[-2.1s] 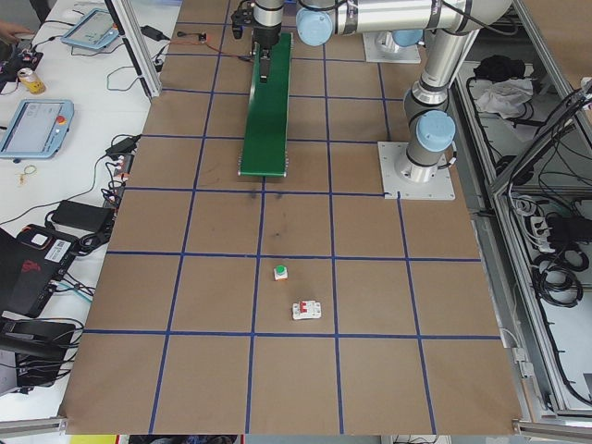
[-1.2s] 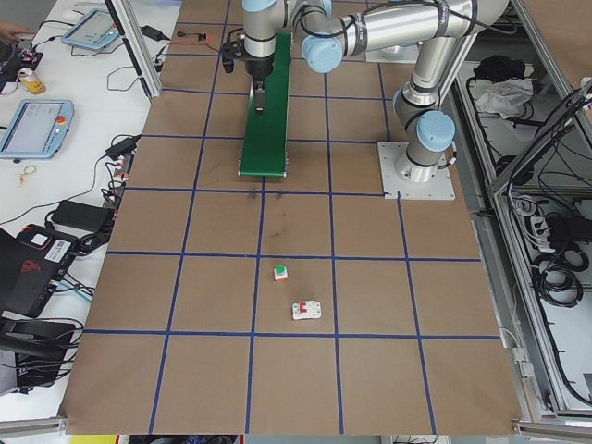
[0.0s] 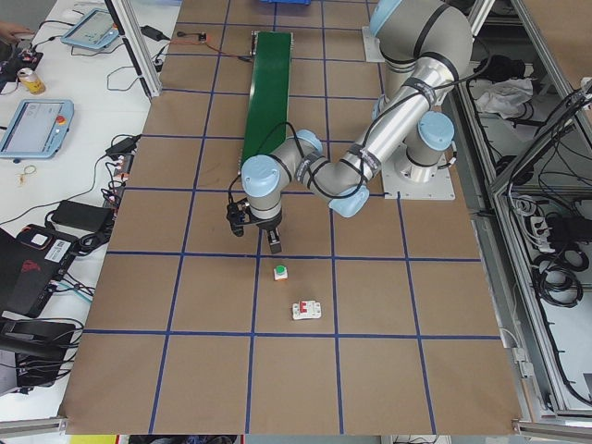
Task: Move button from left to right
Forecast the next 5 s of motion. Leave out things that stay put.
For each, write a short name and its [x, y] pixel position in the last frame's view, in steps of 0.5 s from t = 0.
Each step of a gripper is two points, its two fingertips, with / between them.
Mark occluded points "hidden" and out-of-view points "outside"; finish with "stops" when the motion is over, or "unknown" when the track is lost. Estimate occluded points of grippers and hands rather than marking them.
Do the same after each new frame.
green push button: [280, 273] [280, 273] [280, 273] [280, 274] [280, 276] [270, 242] [256, 199] [245, 160] [259, 151] [262, 148] [264, 145]
black robot gripper: [276, 253]/[272, 241] [279, 267]/[275, 254] [283, 281]/[277, 267] [285, 290]/[279, 276] [283, 287]/[279, 276] [271, 251]/[269, 241] [257, 207]/[257, 198] [245, 166]/[246, 158] [258, 157]/[259, 150] [265, 149]/[265, 140] [272, 139]/[271, 130]

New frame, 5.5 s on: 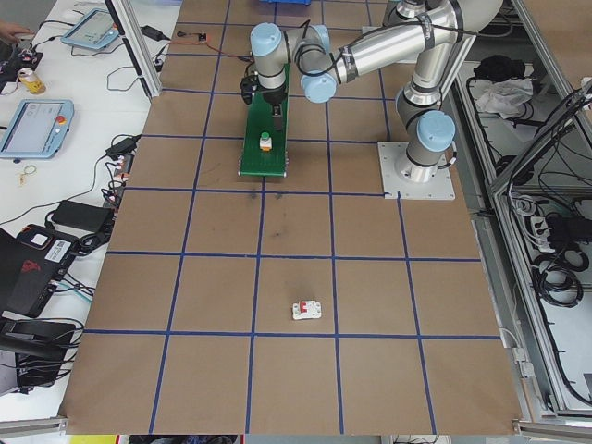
green push button: [265, 142] [266, 132] [267, 121] [268, 111] [269, 102] [270, 93] [271, 85] [271, 77] [272, 70] hidden hidden
black robot gripper: [278, 130]/[277, 119] [282, 113]/[280, 104] [283, 105]/[281, 97] stops

